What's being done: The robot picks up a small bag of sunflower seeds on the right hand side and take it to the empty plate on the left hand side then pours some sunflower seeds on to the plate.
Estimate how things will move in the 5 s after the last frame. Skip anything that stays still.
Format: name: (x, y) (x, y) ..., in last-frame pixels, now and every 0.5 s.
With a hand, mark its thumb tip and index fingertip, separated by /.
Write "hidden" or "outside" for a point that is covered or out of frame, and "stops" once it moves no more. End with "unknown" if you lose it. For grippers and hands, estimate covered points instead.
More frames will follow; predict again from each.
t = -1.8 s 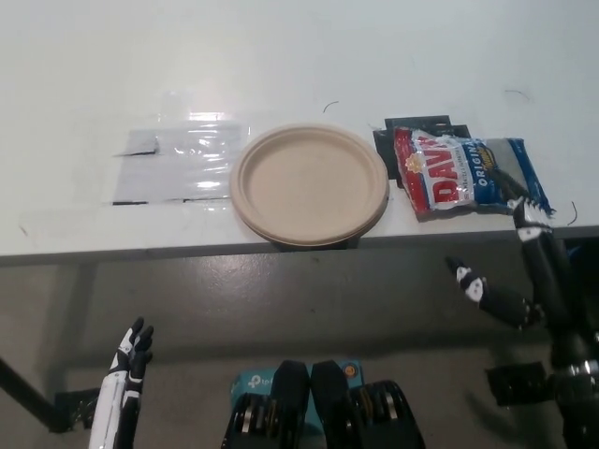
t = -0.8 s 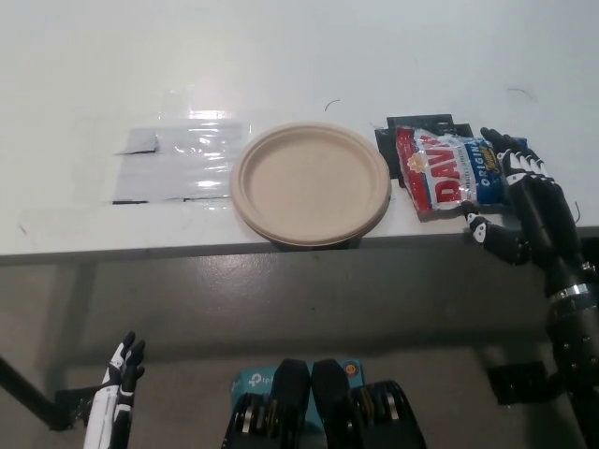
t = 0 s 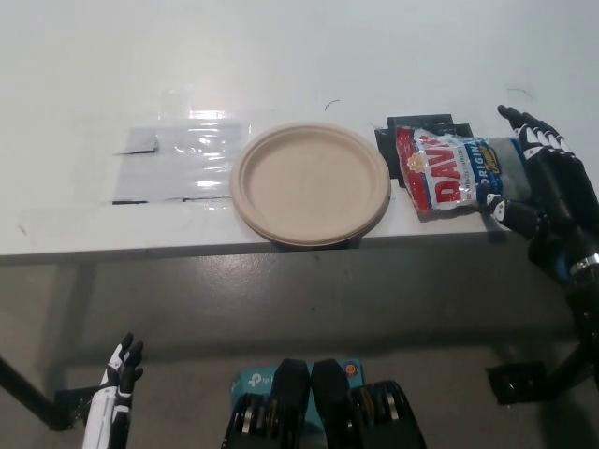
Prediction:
red, white and blue sunflower seed bag: (471, 174) (471, 174) (471, 174) (471, 174) (471, 174) (471, 174) (471, 174) (469, 173) (469, 164) (475, 146) (457, 152)
left robot hand: (129, 369)/(130, 334) (127, 368)/(128, 333) (124, 368)/(126, 333) (121, 368)/(124, 332) (120, 368)/(124, 334) (120, 369)/(124, 336) (120, 369)/(123, 335) (119, 369)/(122, 335) (116, 371)/(119, 336) (109, 371)/(113, 335) (105, 372)/(112, 332)
right robot hand: (488, 198)/(499, 109) (480, 192)/(490, 98) (484, 208)/(478, 111) (491, 220)/(479, 124) (496, 222)/(484, 126) (495, 217)/(483, 119) (492, 217)/(479, 123) (483, 214)/(471, 126) (470, 189)/(466, 123) (455, 147)/(467, 119) (440, 157)/(451, 121)

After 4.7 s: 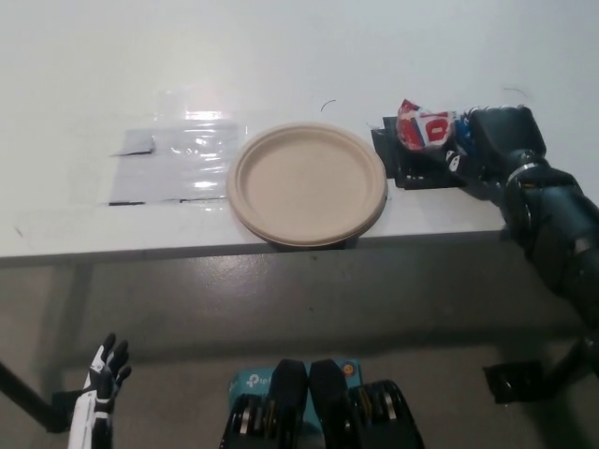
red, white and blue sunflower seed bag: (467, 148) (450, 154) (432, 159) (416, 162) (409, 158) (404, 157) (414, 156) (426, 152) (439, 152) (444, 159) (445, 163)
right robot hand: (446, 149)/(459, 120) (436, 162)/(446, 122) (419, 173)/(430, 129) (398, 178)/(403, 132) (390, 175)/(384, 130) (387, 174)/(375, 131) (385, 170)/(391, 124) (385, 166)/(407, 118) (396, 171)/(419, 118) (410, 181)/(417, 123) (400, 188)/(403, 122)

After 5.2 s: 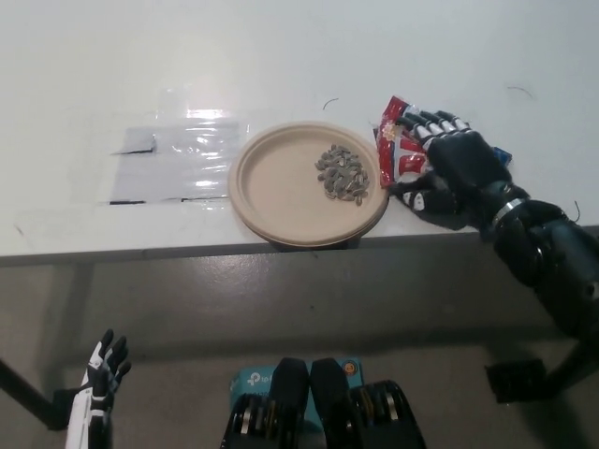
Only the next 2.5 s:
left robot hand: (101, 370)/(109, 330) (101, 365)/(111, 326) (106, 352)/(115, 313) (124, 324)/(135, 286) (145, 347)/(157, 308) (144, 358)/(158, 317)
right robot hand: (390, 190)/(397, 120) (373, 202)/(359, 117) (382, 244)/(371, 136) (385, 340)/(400, 214) (389, 398)/(441, 295) (384, 412)/(423, 309)

